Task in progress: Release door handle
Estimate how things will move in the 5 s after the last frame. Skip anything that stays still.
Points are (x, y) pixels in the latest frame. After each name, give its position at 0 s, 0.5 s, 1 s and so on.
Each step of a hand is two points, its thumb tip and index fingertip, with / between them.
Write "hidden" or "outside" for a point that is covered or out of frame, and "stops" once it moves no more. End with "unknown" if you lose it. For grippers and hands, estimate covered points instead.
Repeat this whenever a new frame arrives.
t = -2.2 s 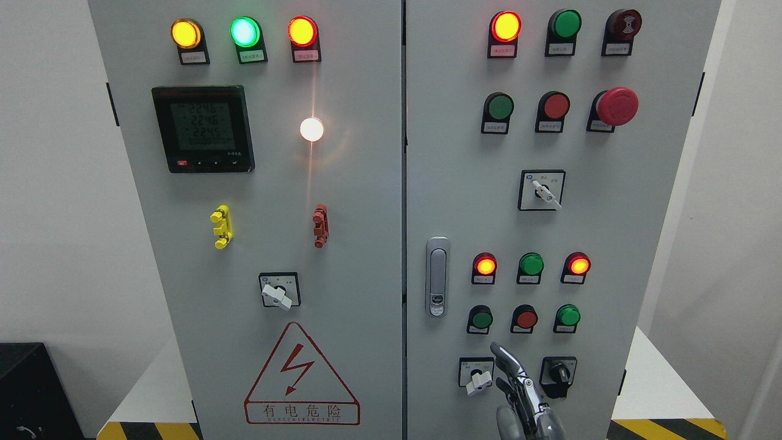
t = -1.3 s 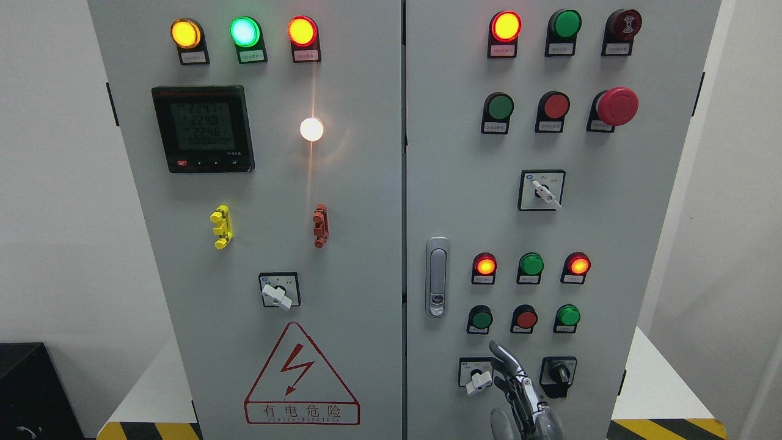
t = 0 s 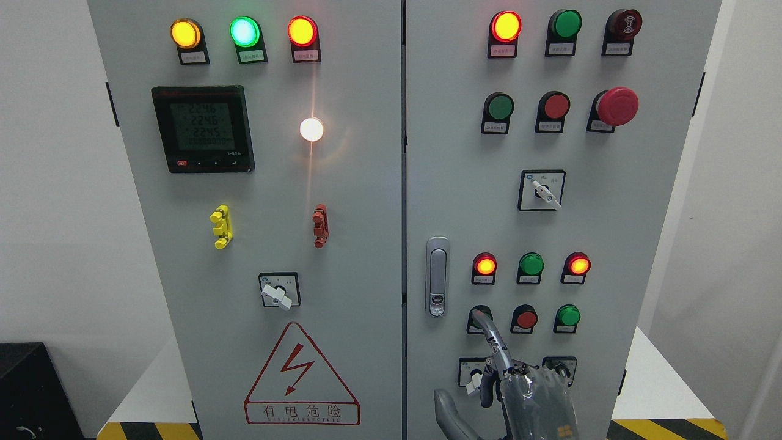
grey robot hand: (440, 392)/(477, 313) (434, 385)/(466, 308) (428, 378)/(456, 304) (423, 372)/(446, 299) (420, 370)/(441, 298) (418, 368)/(439, 298) stops

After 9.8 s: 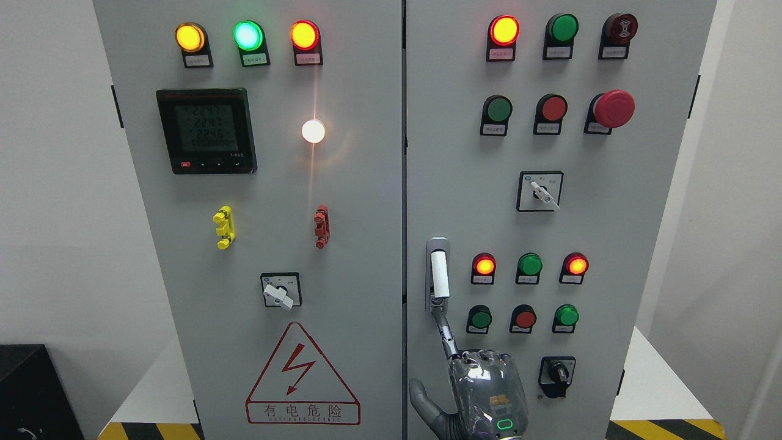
grey robot hand: (414, 380)/(436, 307) (414, 379)/(436, 307) (414, 378)/(436, 307) (413, 377)/(436, 307) (413, 375)/(436, 307) (413, 372)/(436, 307) (413, 368)/(436, 310) (413, 365)/(436, 313) (416, 364)/(438, 313) (420, 370)/(442, 330) (421, 368)/(446, 341)

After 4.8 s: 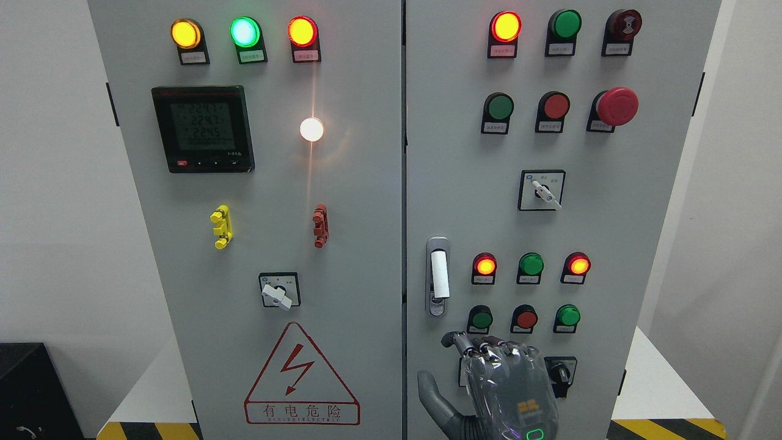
grey robot hand: (423, 374)/(445, 341) (419, 358)/(449, 340) (416, 341)/(454, 339) (411, 327)/(456, 340) (409, 316)/(457, 334) (411, 307)/(458, 324) (415, 299)/(460, 316) (421, 296)/(463, 313) (425, 293)/(466, 311) stops

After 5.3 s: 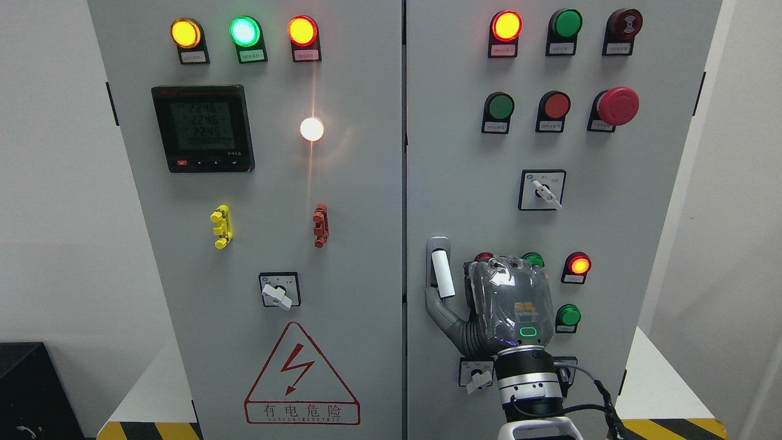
grey robot hand: (431, 288)/(470, 306) (432, 287)/(472, 306) (433, 286)/(472, 306) (435, 285)/(473, 306) (437, 285)/(474, 307) (440, 286)/(476, 307) (443, 286)/(477, 307) (444, 283)/(478, 307) (446, 281)/(480, 306) stops

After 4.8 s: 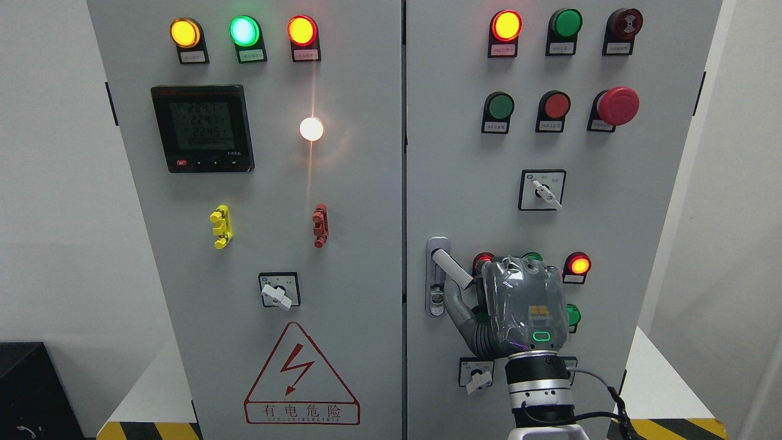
grey robot hand: (450, 281)/(483, 306) (451, 281)/(484, 306) (455, 281)/(486, 306) (459, 280)/(490, 304) (462, 280)/(494, 303) (464, 279)/(494, 303) stops

